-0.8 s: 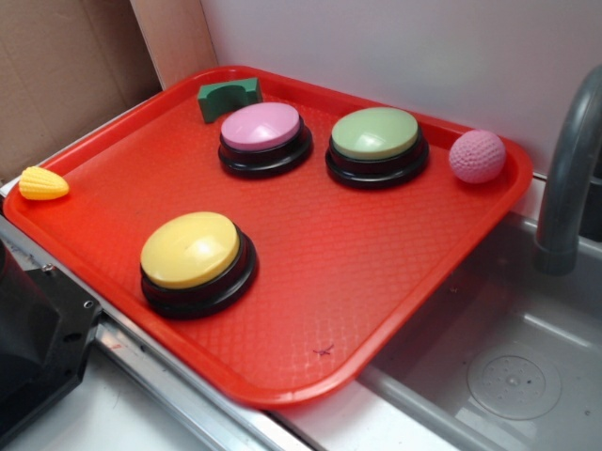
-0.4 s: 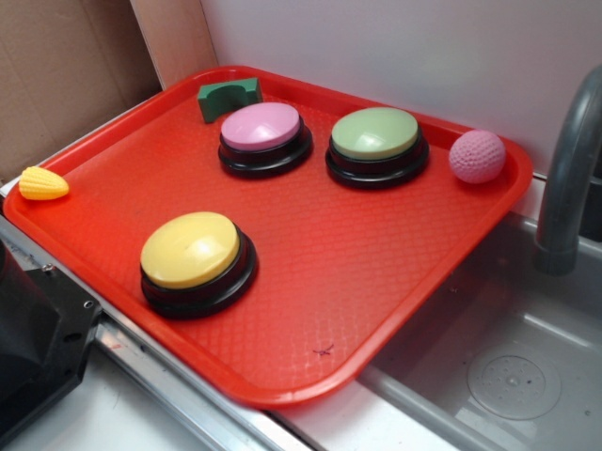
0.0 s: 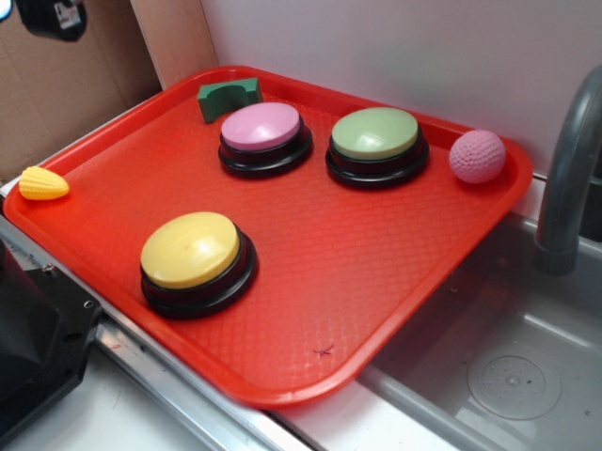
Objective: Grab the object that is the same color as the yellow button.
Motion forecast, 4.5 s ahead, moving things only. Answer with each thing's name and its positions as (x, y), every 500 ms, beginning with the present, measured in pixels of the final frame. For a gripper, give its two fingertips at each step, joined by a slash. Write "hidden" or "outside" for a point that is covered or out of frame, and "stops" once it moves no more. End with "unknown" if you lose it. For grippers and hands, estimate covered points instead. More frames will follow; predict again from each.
yellow toy corn: (43, 184) (43, 184) (43, 184) (43, 184) (69, 169) (132, 139) (140, 132) (139, 132) (139, 132) (129, 138)
robot's right gripper: (6, 25)/(66, 39) outside/(25, 111) outside/(14, 127) (15, 128)/(5, 162) (51, 155)/(35, 195) (82, 183)/(71, 207) (80, 143)/(71, 157) (117, 85)/(104, 118) (154, 120)/(138, 151) (139, 143)/(129, 172)

